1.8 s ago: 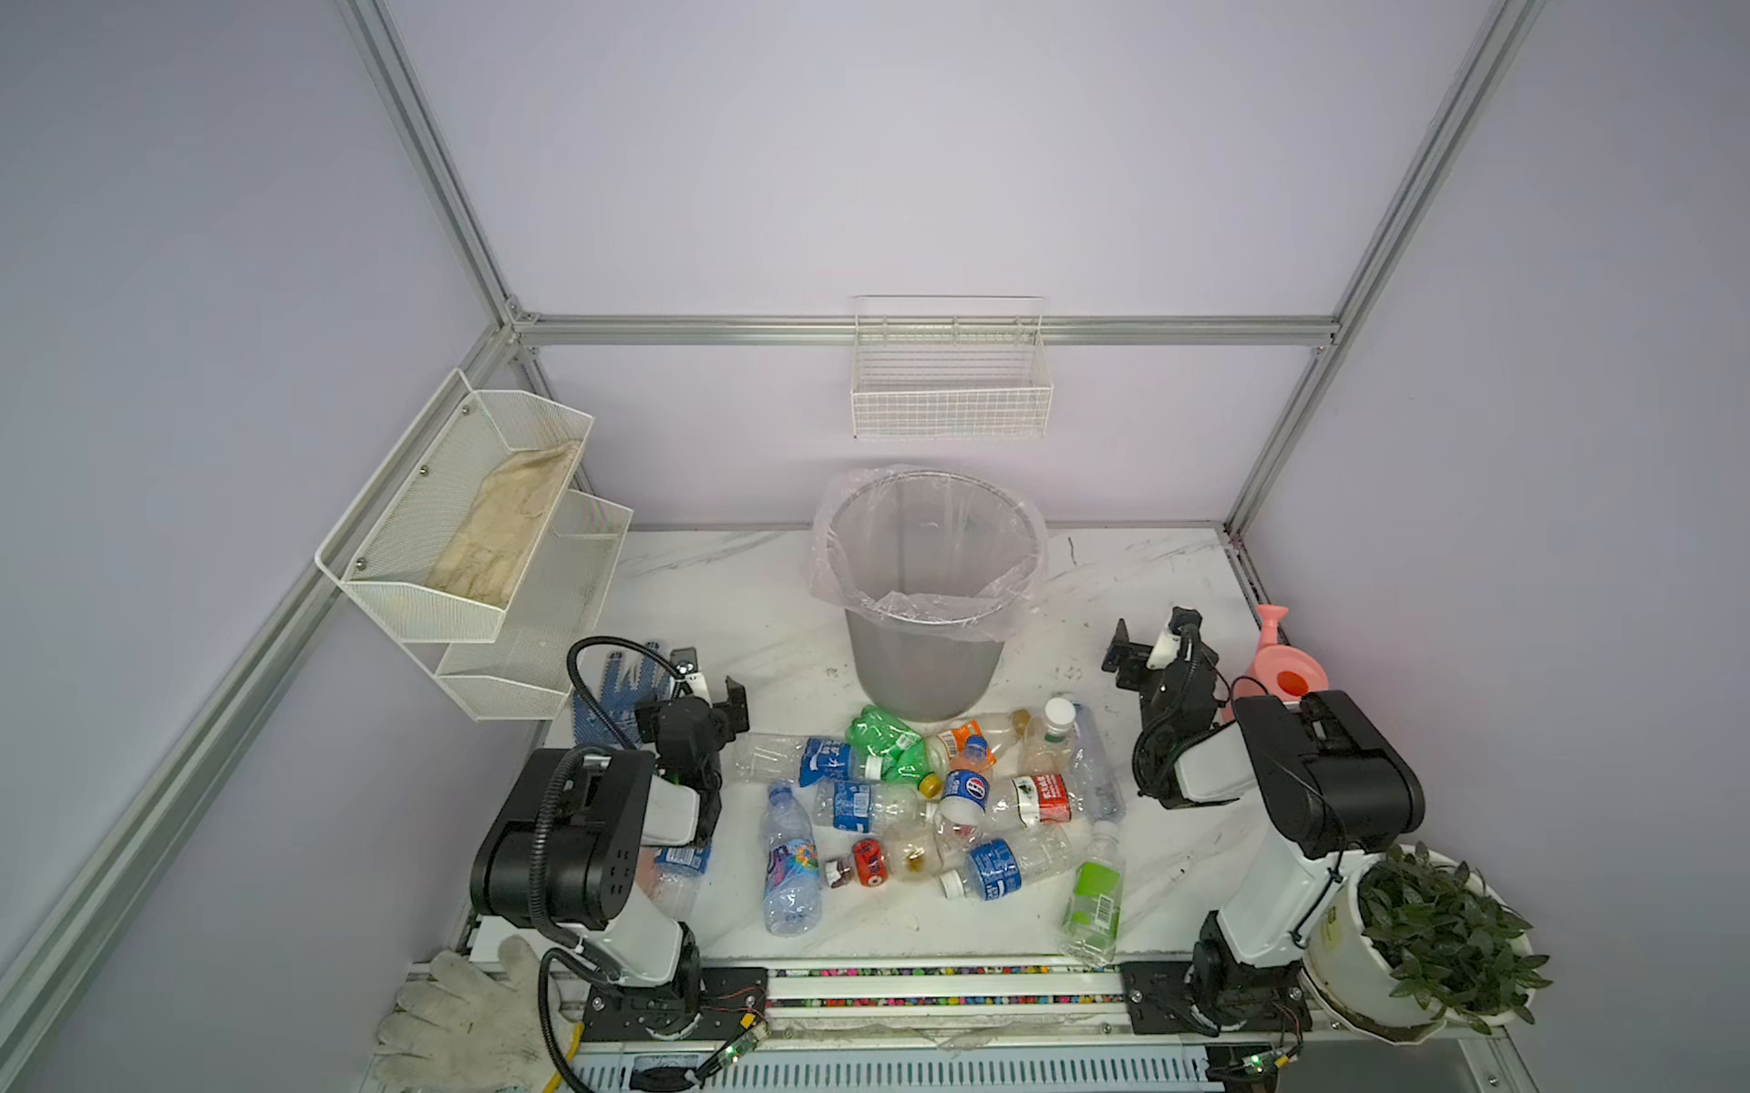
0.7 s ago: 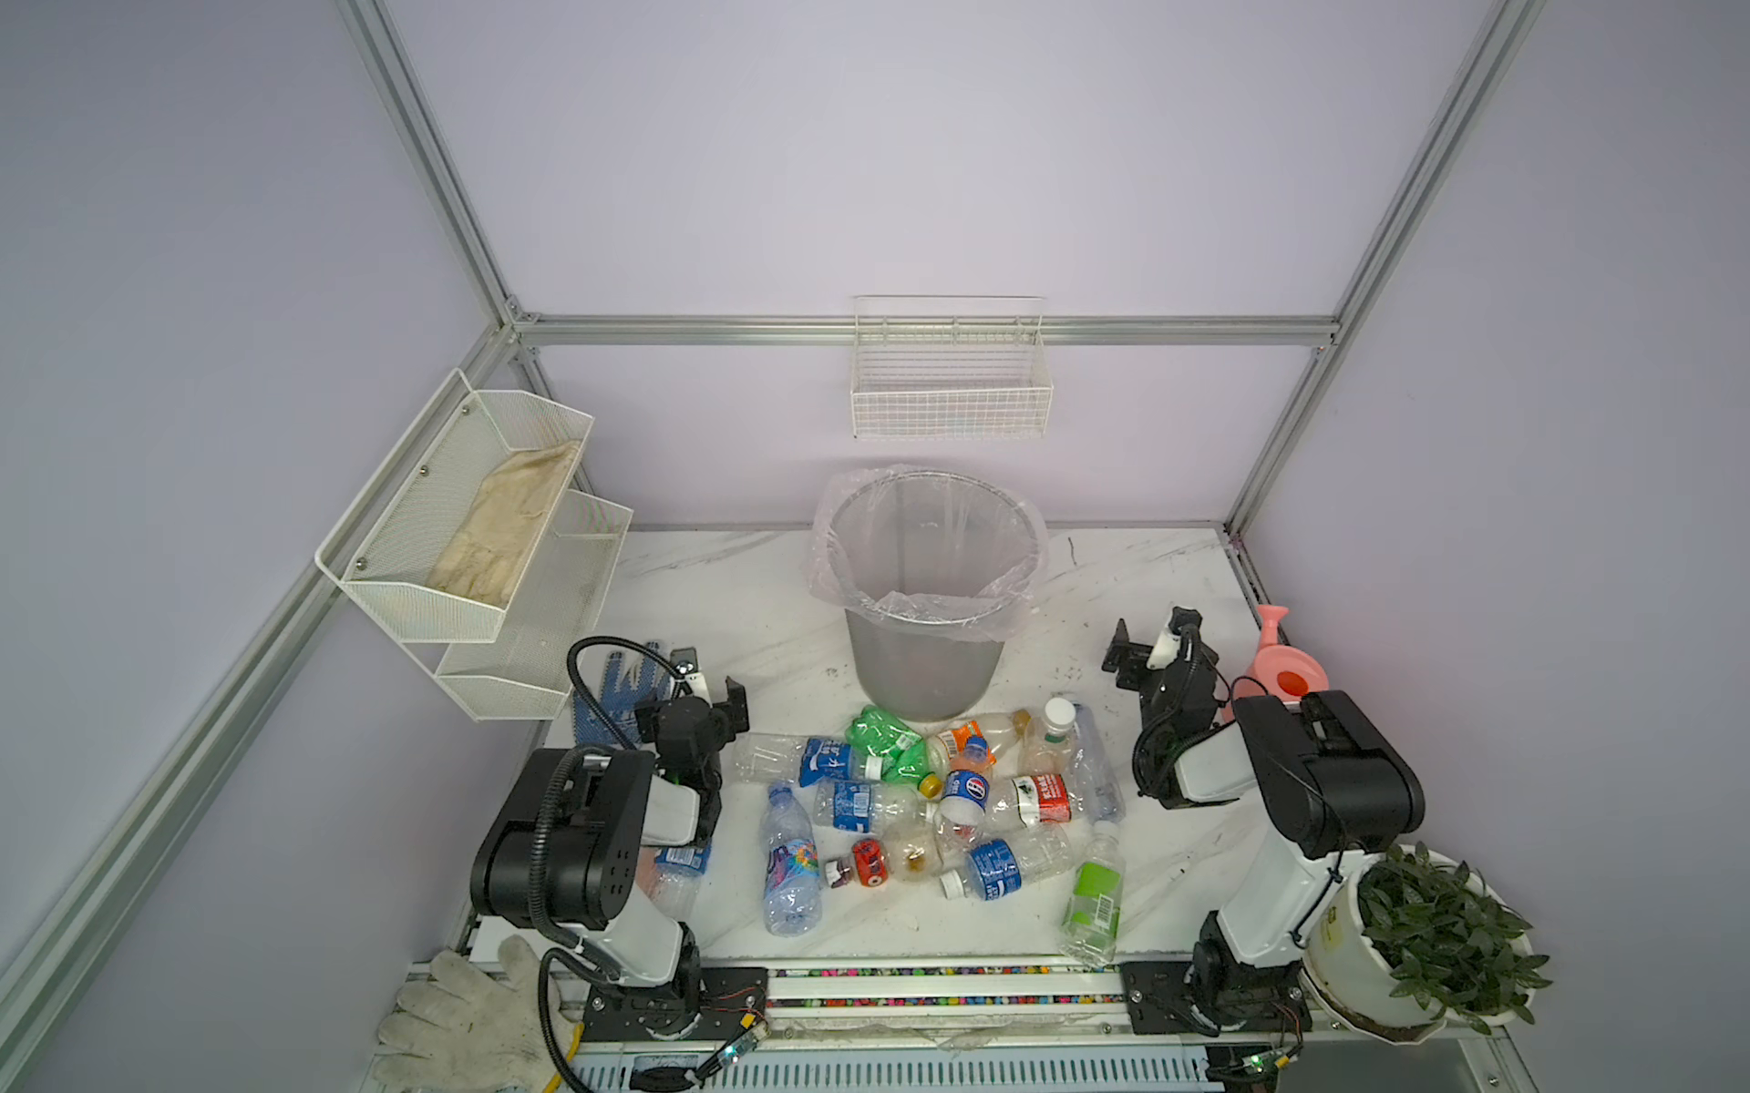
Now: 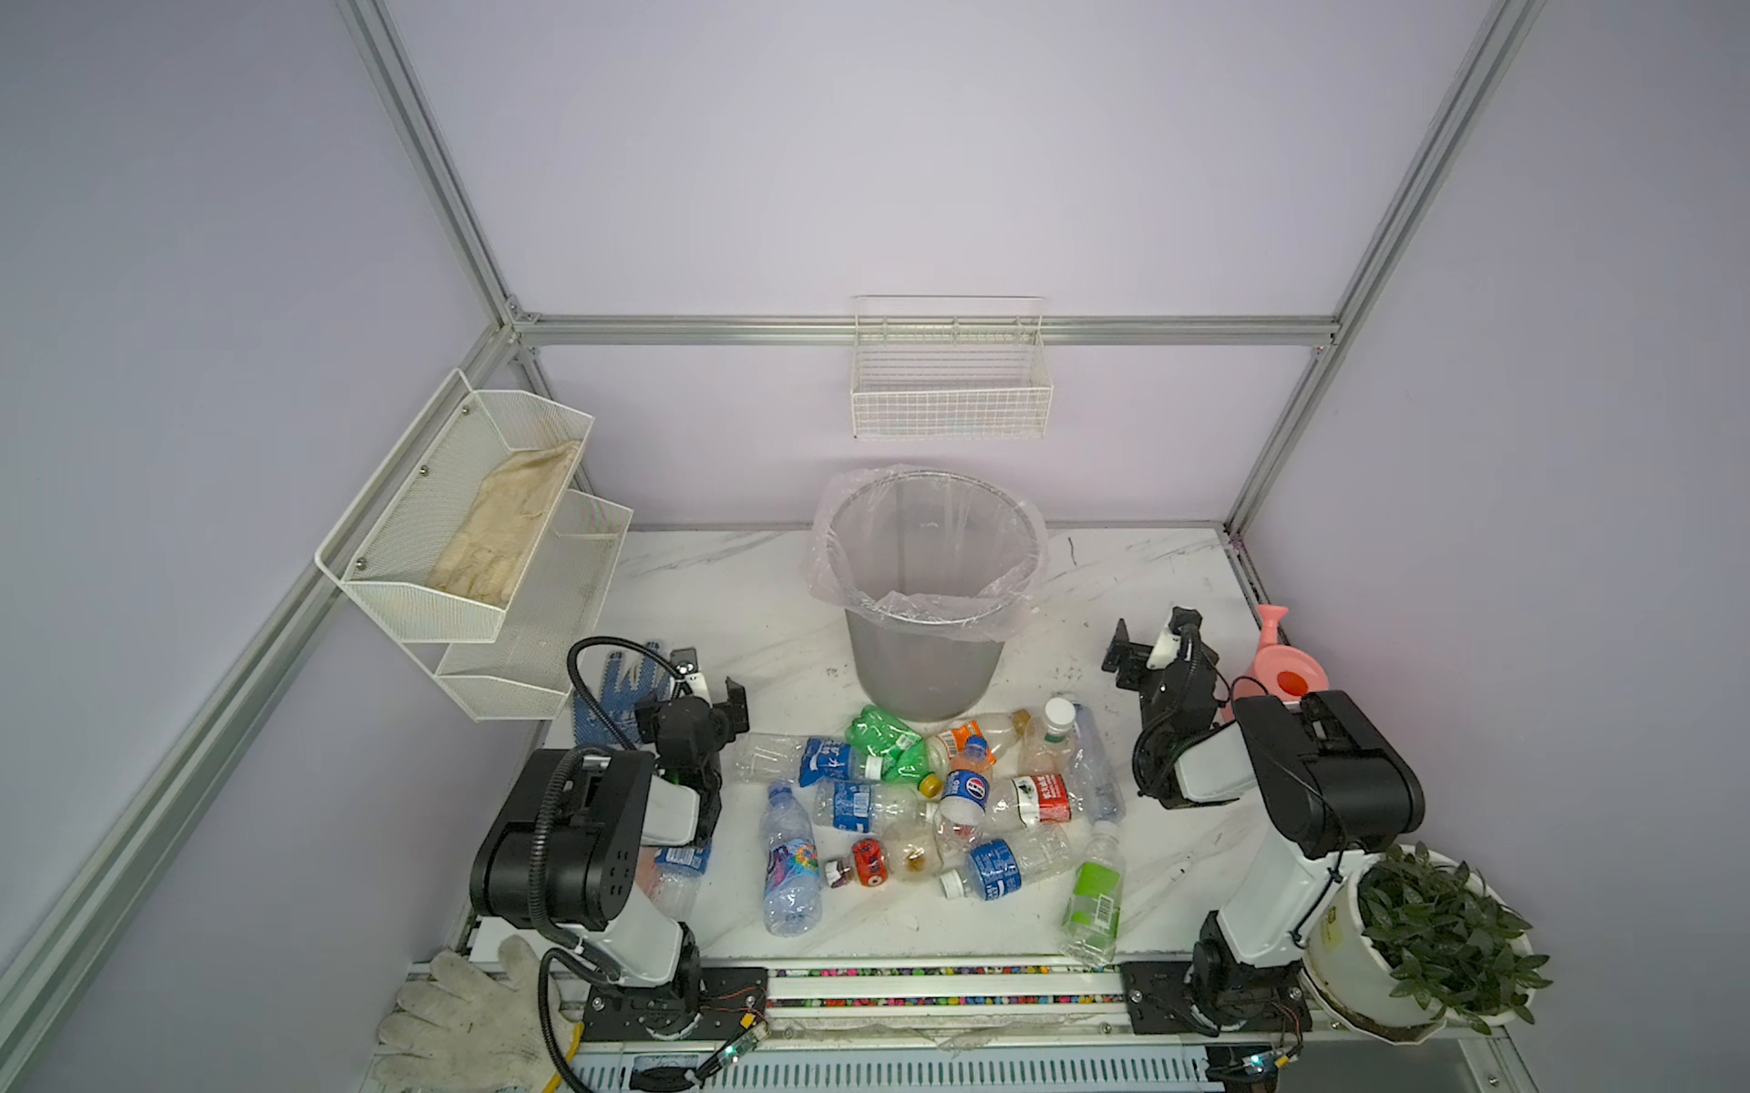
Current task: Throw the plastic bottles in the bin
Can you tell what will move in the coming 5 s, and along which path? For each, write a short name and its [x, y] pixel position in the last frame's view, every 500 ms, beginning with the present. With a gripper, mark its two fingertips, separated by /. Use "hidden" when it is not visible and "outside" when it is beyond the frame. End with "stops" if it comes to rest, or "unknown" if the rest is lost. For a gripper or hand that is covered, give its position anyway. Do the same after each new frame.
clear bottle with lime green label: [1094, 899] [1094, 899] [1094, 899] [1094, 899] [1094, 899] [1094, 899] [1091, 899] [1083, 894] [1076, 877] [1070, 817] [1044, 714]
robot's left gripper: [658, 690]/[726, 681] [656, 692]/[725, 683] [637, 616]/[712, 597] [712, 663]/[788, 651] [741, 679]/[814, 669] stops
robot's right gripper: [1120, 622]/[1185, 632] [1127, 620]/[1193, 631] [1196, 503]/[1251, 534] [1156, 641]/[1213, 687] [1096, 747]/[1151, 784] [1099, 826]/[1145, 854] [1075, 853]/[1123, 872] [1062, 865]/[1110, 883] [1066, 860]/[1098, 874] [1059, 785]/[1091, 798] [1038, 685]/[1070, 697]

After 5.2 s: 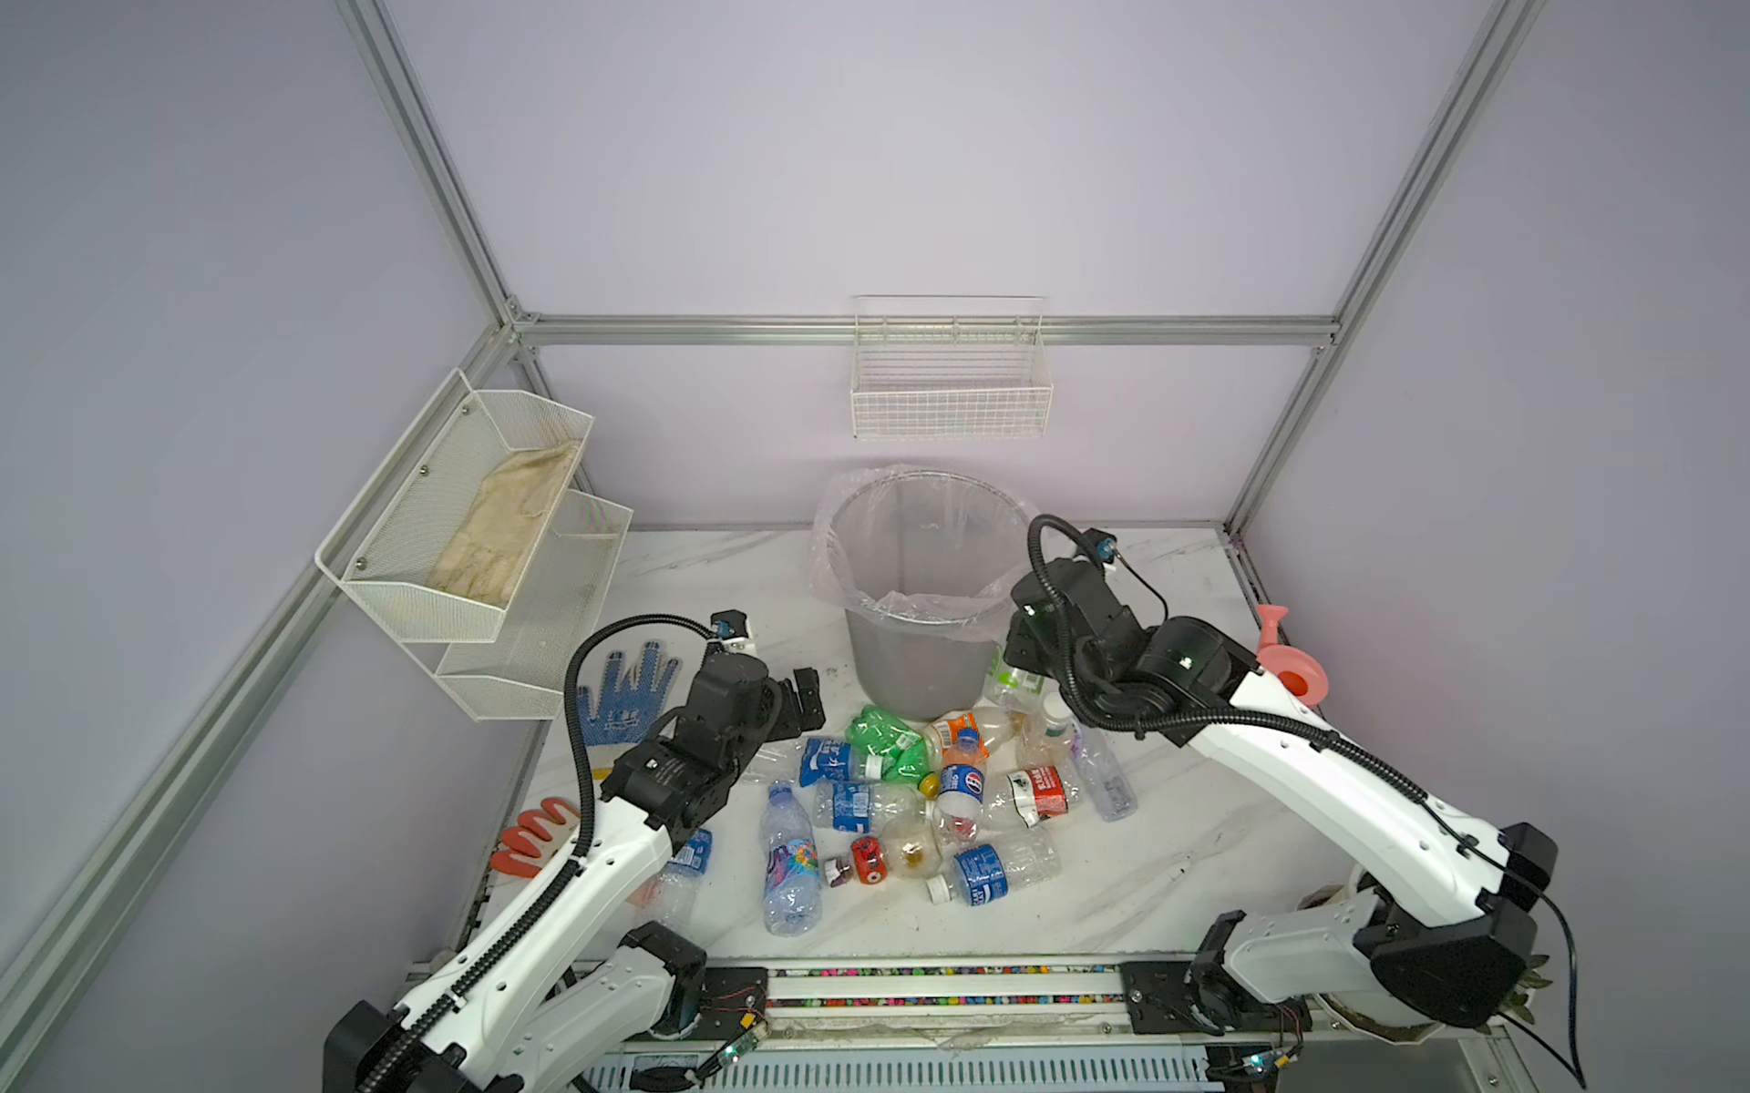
clear bottle with lime green label: [1025, 656] [1012, 510] [1023, 429] hidden hidden hidden hidden hidden hidden hidden hidden
clear bottle with blue label: [681, 861] [681, 861] [681, 861] [681, 861] [681, 861] [681, 861] [681, 861] [690, 866] [710, 875] [723, 883] [733, 885]
robot's left gripper: [744, 687]/[816, 676] [756, 698]/[828, 691] [751, 697]/[824, 692] [740, 701]/[814, 695] [734, 717]/[809, 704] [736, 781]/[802, 748] [700, 814]/[770, 777] [666, 819]/[730, 766] [669, 860]/[728, 802] [698, 859]/[758, 809] [707, 873]/[768, 827]
robot's right gripper: [1014, 620]/[1046, 630] [995, 489]/[1031, 497] [1001, 411]/[1040, 417] [895, 498]/[972, 491] [950, 447]/[1038, 451] [949, 478]/[1033, 477] [944, 482]/[1027, 481] [953, 517]/[1034, 516] [952, 527]/[1030, 527] stops

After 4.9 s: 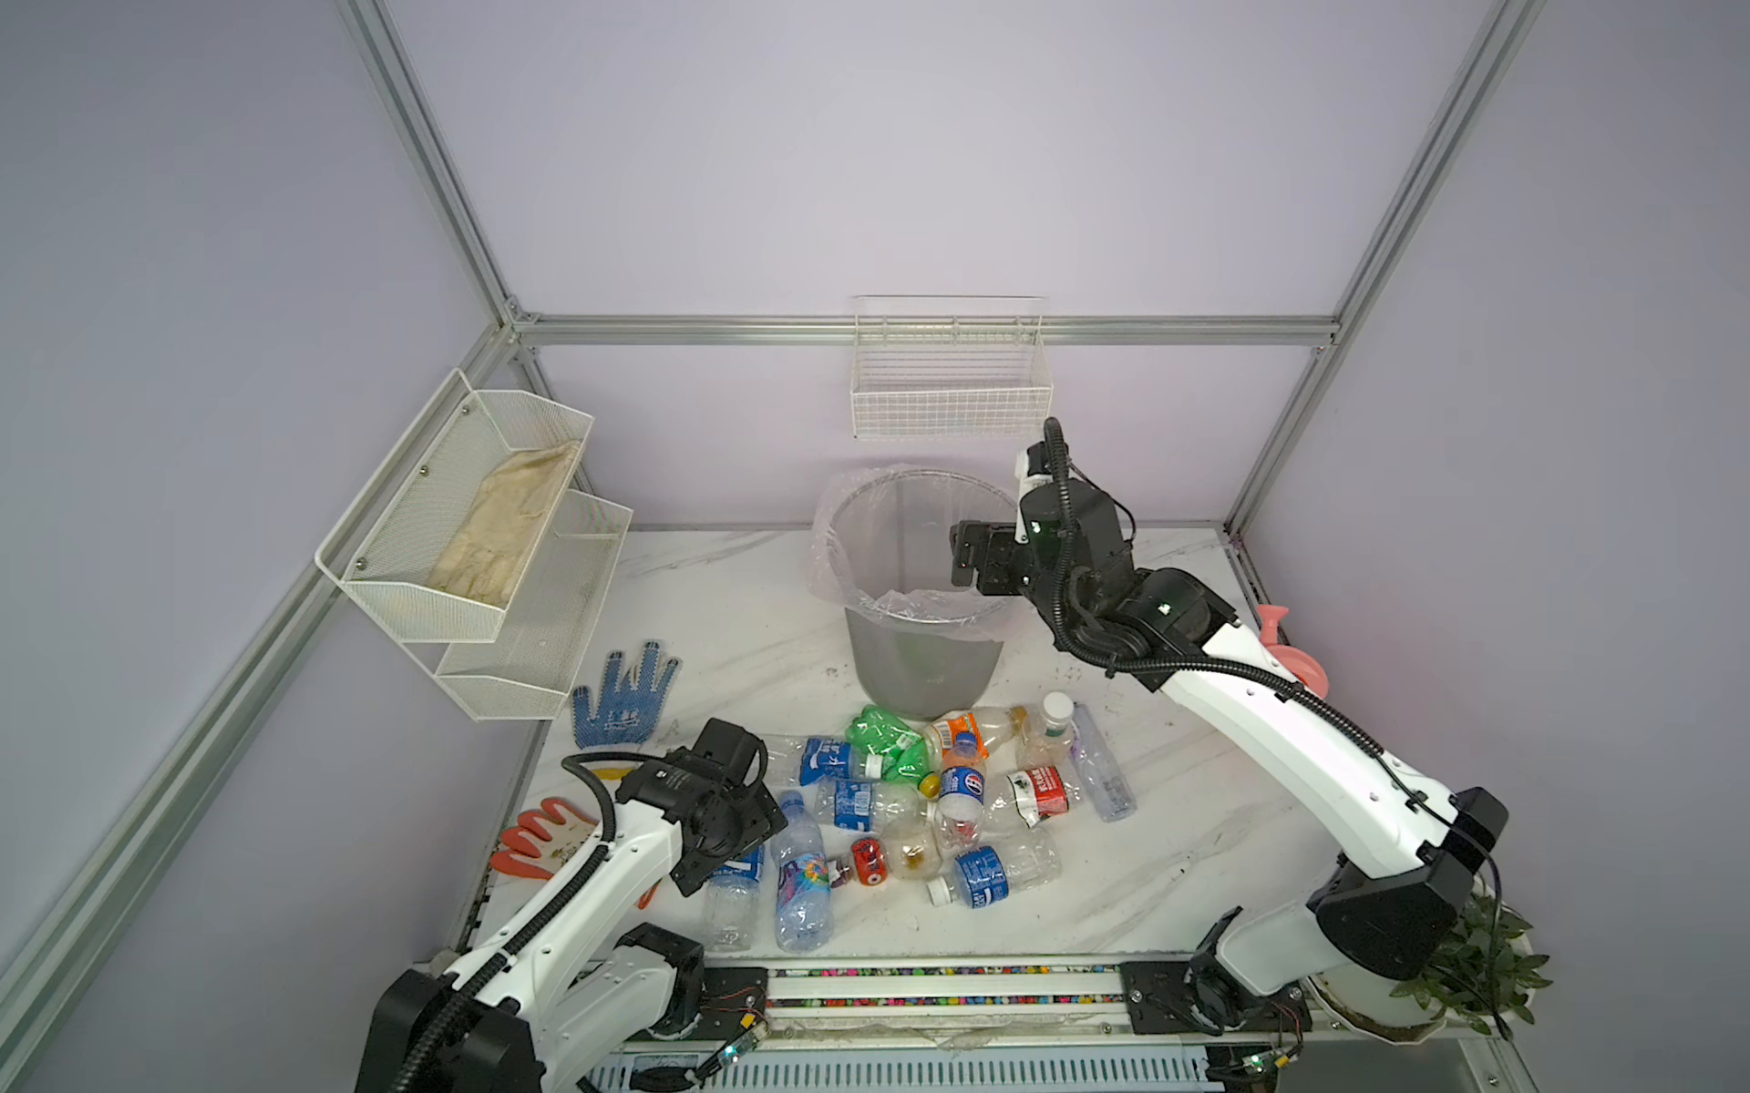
clear bottle with blue label: [733, 885] [737, 885] [734, 888] [729, 877] [726, 850] [723, 824] [720, 751] [729, 615] [763, 488] [795, 582] [803, 710]
robot's left gripper: [707, 870]/[769, 824] [710, 864]/[753, 833] [707, 860]/[746, 832] [699, 845]/[737, 816] [694, 813]/[731, 785] [694, 793]/[729, 766] [695, 716]/[730, 693] [704, 577]/[740, 557] [730, 434]/[766, 420] [821, 393]/[854, 383] [760, 491]/[813, 477]
robot's right gripper: [952, 531]/[1028, 533] [952, 533]/[1027, 536] [952, 533]/[1026, 537] [955, 531]/[1030, 536] [962, 532]/[1036, 537] [959, 530]/[1033, 536] [960, 530]/[1033, 537] [969, 536]/[1043, 544] [1043, 518]/[1118, 537] [1060, 520]/[1133, 542] [1044, 539]/[1115, 557]

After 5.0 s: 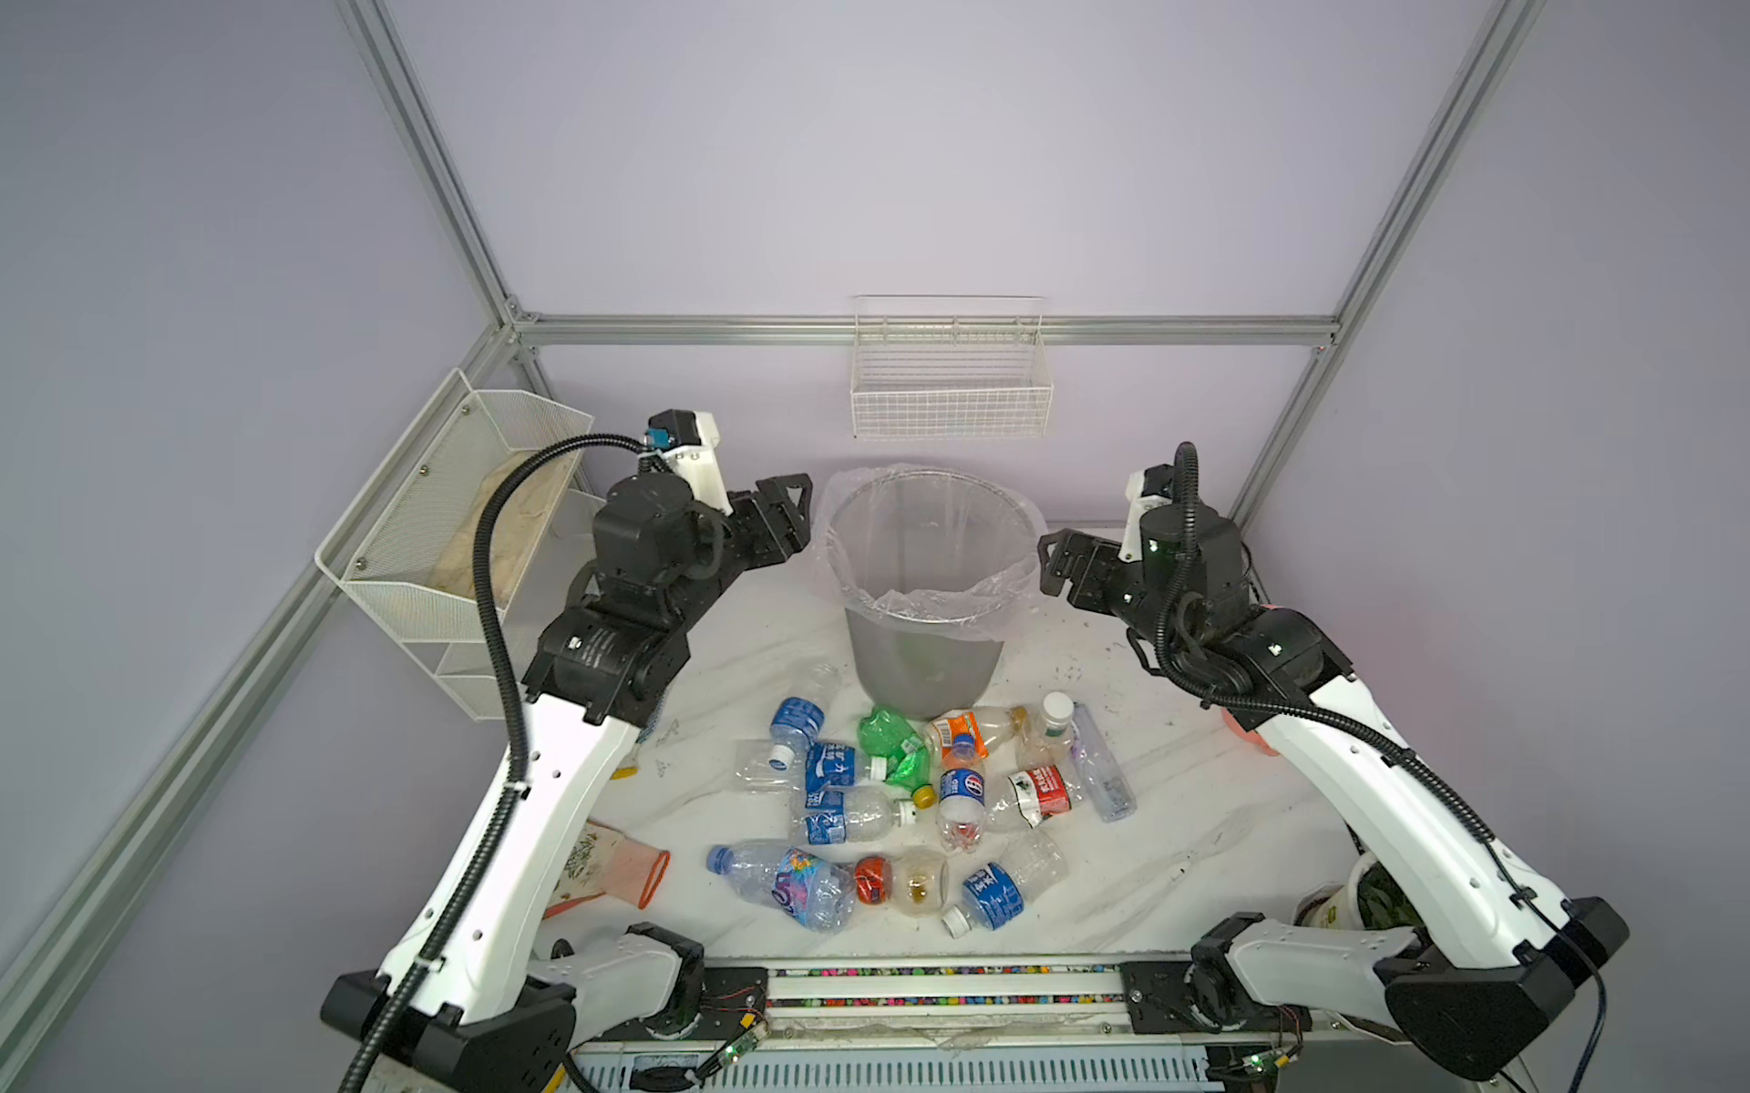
clear bottle with blue label: [801, 713] hidden hidden [722, 645] [722, 645] [722, 645] [722, 645] hidden [722, 645] stops
clear bottle with blue label: [1003, 885] [1006, 888] [1011, 892] [1014, 899] [1008, 897] [1003, 885] [989, 807] [942, 532] [933, 528] [916, 607] hidden
robot's left gripper: [756, 494]/[809, 480] [749, 609]/[806, 598] [815, 650]/[873, 661] [963, 785]/[1010, 834] [998, 864]/[1039, 920] [988, 873]/[1026, 922] [1009, 824]/[1032, 857] [894, 504]/[938, 529] [910, 503]/[981, 538] [672, 420]/[788, 447] [700, 517]/[792, 510]
robot's right gripper: [1041, 542]/[1111, 559] [1027, 560]/[1096, 571] [1025, 562]/[1094, 575] [1076, 498]/[1147, 518] [1077, 503]/[1148, 523] [1083, 502]/[1153, 523] [1099, 499]/[1172, 522] [1119, 492]/[1193, 519] [1118, 491]/[1191, 518] [1111, 490]/[1183, 516] [1103, 499]/[1175, 523]

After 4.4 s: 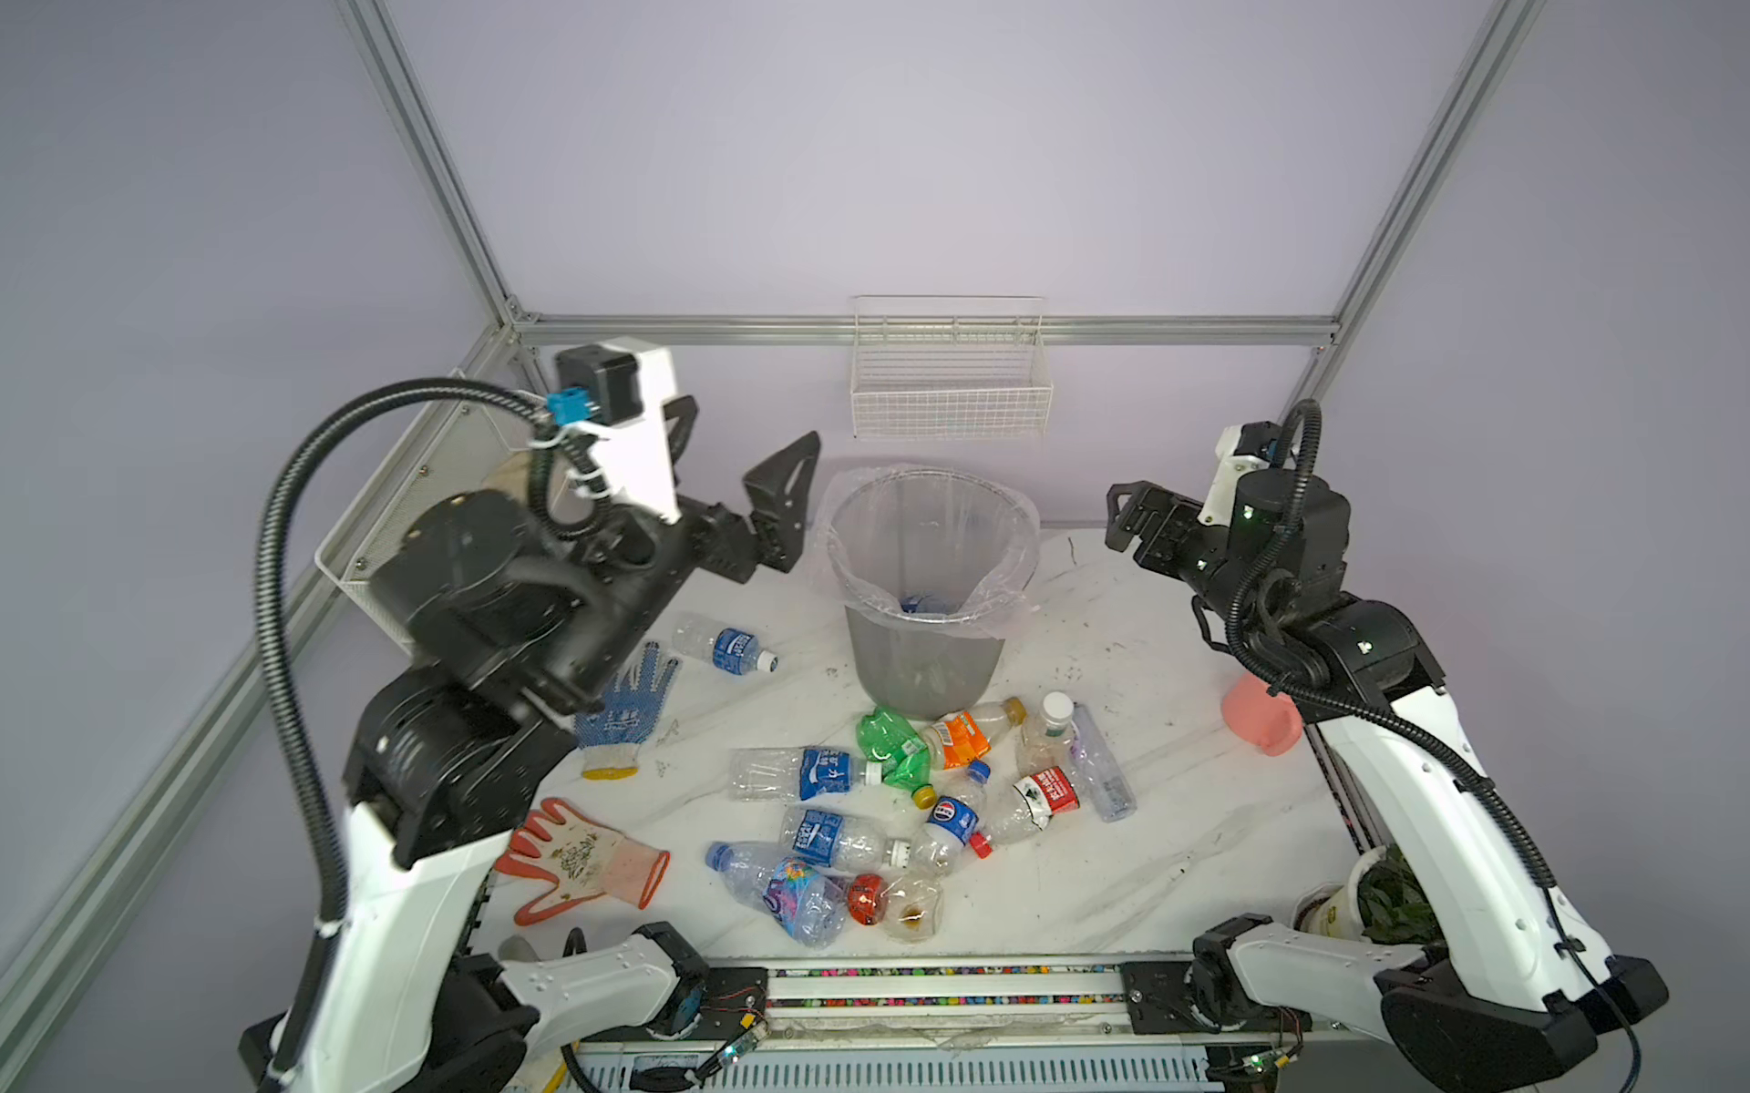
clear bottle with blue label: [722, 645] [722, 645] [722, 645] [722, 645] [709, 642] [698, 642] [689, 631] [697, 618] [718, 597] [773, 541] [842, 430]
robot's left gripper: [720, 404]/[833, 439] [718, 510]/[812, 511] [678, 566]/[750, 532] [699, 620]/[759, 578] [698, 687]/[747, 645] [693, 676]/[740, 634] [674, 640]/[721, 604] [697, 612]/[699, 611] [714, 596]/[723, 591] [754, 538]/[766, 533] [846, 421]/[863, 423]
robot's right gripper: [1113, 490]/[1185, 516] [1104, 496]/[1175, 521] [1102, 503]/[1174, 528] [1098, 509]/[1170, 533] [1093, 511]/[1165, 534] [1090, 512]/[1162, 534] [1088, 515]/[1159, 537] [1091, 514]/[1163, 536] [1103, 510]/[1176, 533] stops

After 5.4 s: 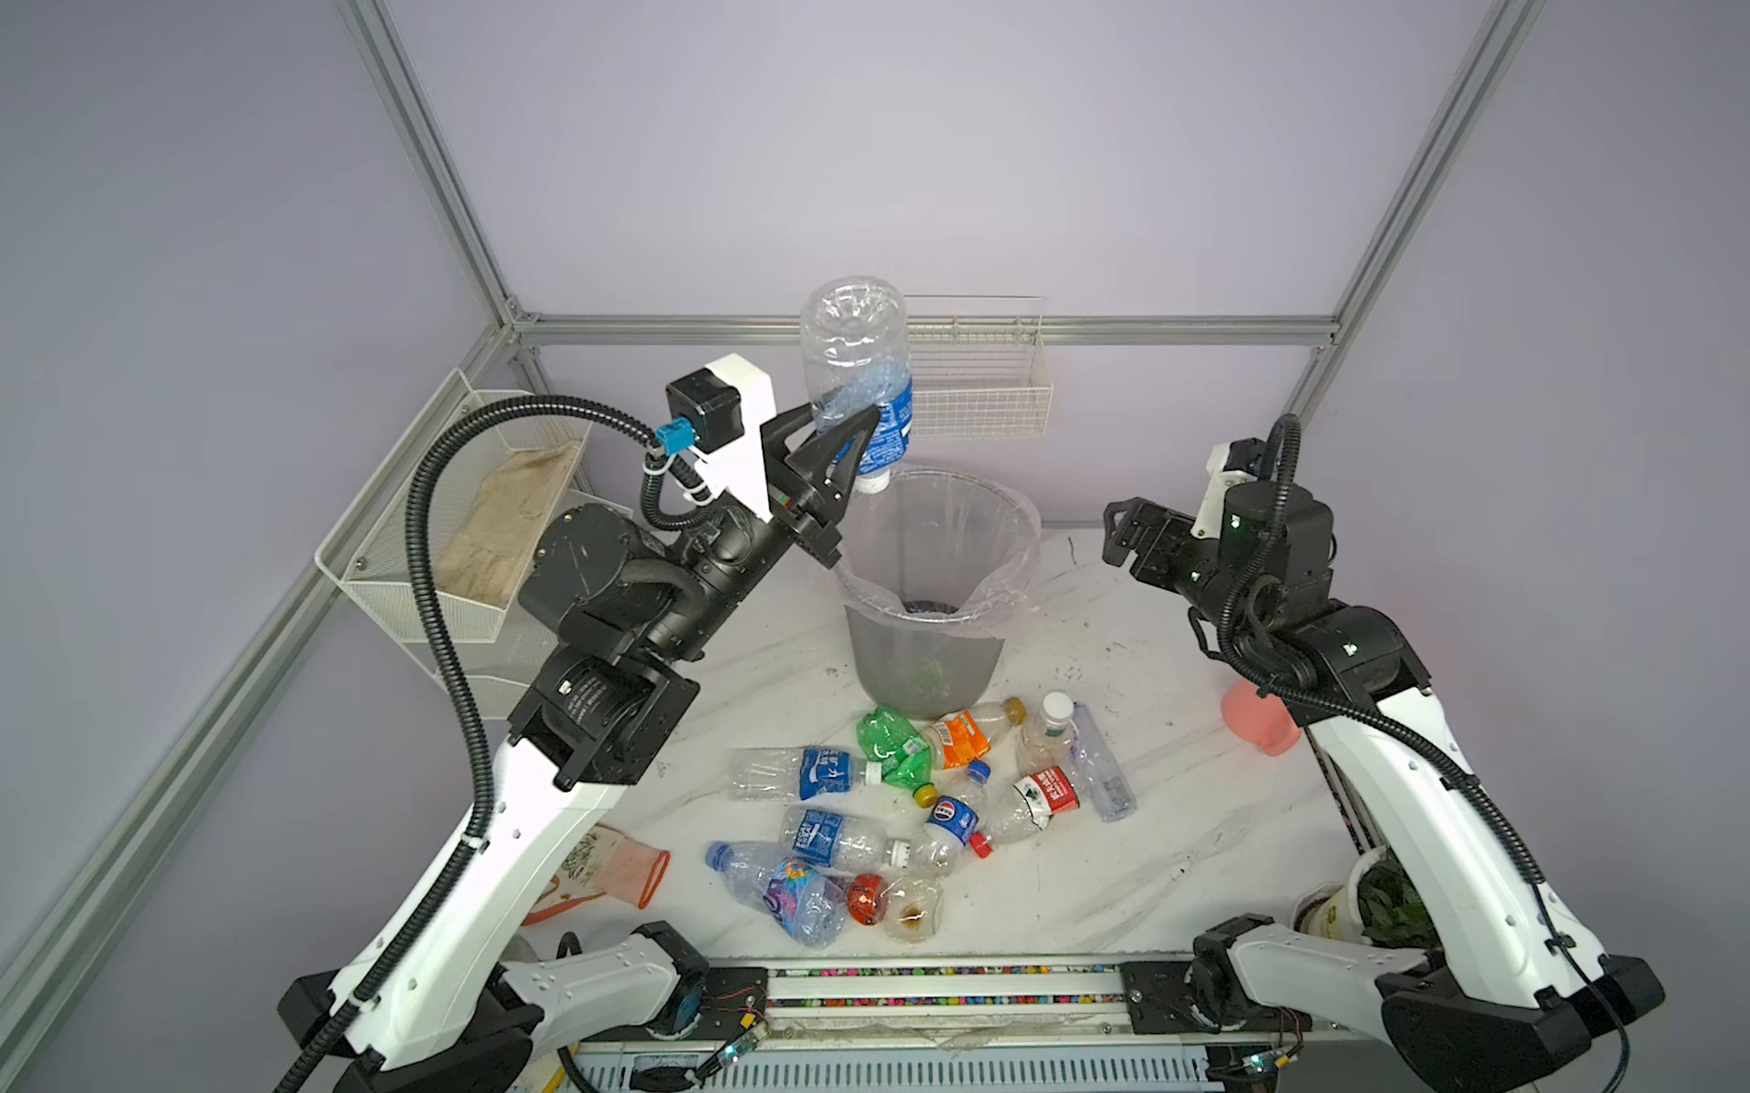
clear bottle with blue label: [861, 383] [889, 452] [917, 522] [943, 588] stops
square clear bottle with white cap: [1045, 735] [1045, 735] [1045, 735] [1045, 735] [1045, 735] [1045, 735] [1045, 735] [1069, 698] [1159, 559] [1240, 428] [1184, 421]
robot's left gripper: [852, 395]/[871, 407] [933, 436]/[949, 445] [886, 458]/[966, 493] [837, 409]/[930, 447] [826, 446]/[916, 481] [797, 486]/[888, 515] [767, 513]/[859, 537] [757, 519]/[850, 540] stops
robot's right gripper: [1109, 508]/[1181, 533] [1109, 508]/[1180, 533] [1115, 506]/[1187, 531] [1104, 520]/[1174, 542] [1071, 617]/[1134, 633] [1032, 678]/[1090, 685] [1019, 706]/[1067, 709] [1037, 703]/[1066, 705] [1092, 525]/[1125, 532] [1280, 429]/[1308, 436] [1222, 431]/[1250, 434]

